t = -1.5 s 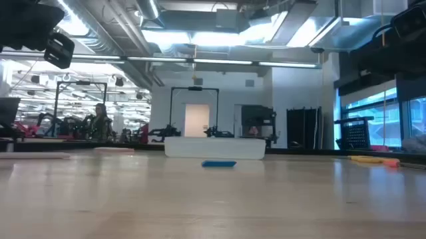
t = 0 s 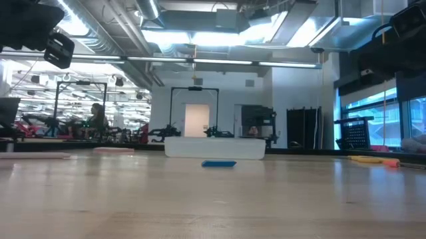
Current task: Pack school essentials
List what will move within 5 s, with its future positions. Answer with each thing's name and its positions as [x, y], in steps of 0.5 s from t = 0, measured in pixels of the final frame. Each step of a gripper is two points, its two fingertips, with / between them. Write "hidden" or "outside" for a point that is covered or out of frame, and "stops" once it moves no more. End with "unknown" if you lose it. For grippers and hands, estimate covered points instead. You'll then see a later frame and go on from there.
robot's left gripper: [59, 13]/[59, 13] [59, 13]/[59, 13] [59, 13]/[59, 13] [59, 13]/[59, 13] [60, 13]/[60, 13] outside outside outside outside stops
robot's right gripper: [369, 54]/[358, 59] [362, 45]/[354, 50] [342, 20]/[341, 20] [334, 14]/[334, 14] [341, 26]/[341, 26] [352, 40]/[352, 40] [351, 40]/[351, 41] [359, 40]/[359, 40] [370, 81]/[371, 81] [365, 95]/[369, 96] [354, 109]/[366, 109]

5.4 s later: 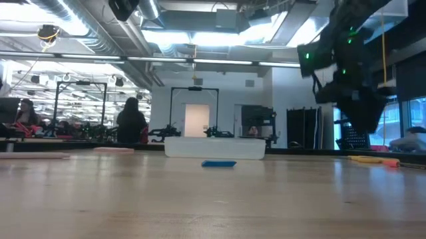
yellow-handled scissors: [368, 159] [368, 159] [368, 159] [368, 159] [367, 159] [364, 159] [345, 149] [315, 133] [265, 106] [234, 113] [225, 126]
robot's right gripper: [361, 136]/[372, 134] [351, 149]/[363, 147] [352, 150]/[363, 148] [360, 163]/[372, 160] [362, 163]/[368, 161] [362, 163]/[363, 163] [345, 156]/[346, 155] [321, 136]/[321, 136] [268, 102]/[268, 103] [241, 124]/[241, 124] [244, 141]/[244, 141]

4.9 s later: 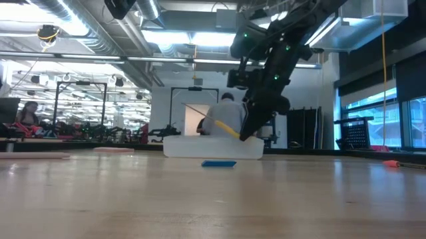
yellow-handled scissors: [224, 126] [226, 126] [226, 125] [228, 126] [228, 135] [230, 154] stops
robot's left gripper: outside outside outside outside outside outside outside outside outside outside [36, 4]/[36, 4]
robot's right gripper: [243, 141]/[243, 140] [241, 137]/[241, 137] [246, 136]/[245, 136] [246, 137]/[245, 136] [247, 137]/[246, 137] [249, 128]/[248, 127] [262, 55]/[258, 58] [286, 34]/[278, 37] stops

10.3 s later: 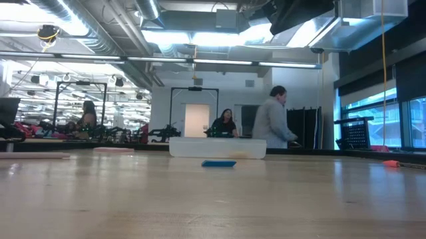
green and yellow crayon box: hidden hidden hidden [1, 86] [56, 81] [124, 74] [167, 80] [190, 98] [196, 114] [197, 124] [197, 134]
robot's left gripper: outside outside outside outside [68, 76]/[91, 70] [131, 79]/[149, 73] [174, 87]/[189, 82] [190, 101]/[207, 96] [198, 111]/[206, 112] [206, 125]/[206, 130] [204, 136]/[203, 141]
robot's right gripper: [281, 30]/[274, 34] [281, 30]/[274, 34] [281, 30]/[274, 34] [281, 30]/[274, 34] [281, 30]/[274, 33] [281, 30]/[273, 33] [281, 29]/[273, 33] [258, 45]/[257, 45] stops

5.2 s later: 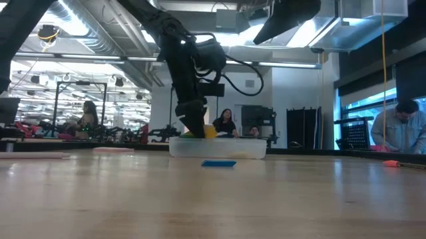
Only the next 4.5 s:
green and yellow crayon box: [198, 137] [197, 141] [196, 145] stops
robot's left gripper: [204, 136]/[203, 142] [203, 136]/[202, 142] [202, 135]/[202, 142] [192, 114]/[196, 117] [119, 103]/[125, 111] [76, 98]/[77, 111] [52, 115]/[42, 128] [55, 129]/[56, 132] [51, 145]/[54, 152] [50, 155]/[53, 162]
robot's right gripper: [256, 44]/[256, 44] [256, 44]/[256, 44] [256, 44]/[256, 44] [256, 43]/[255, 43] [255, 42]/[255, 42] [255, 42]/[255, 42] [254, 42]/[254, 42] [256, 35]/[254, 37] [263, 20]/[258, 25] [263, 20]/[257, 25]

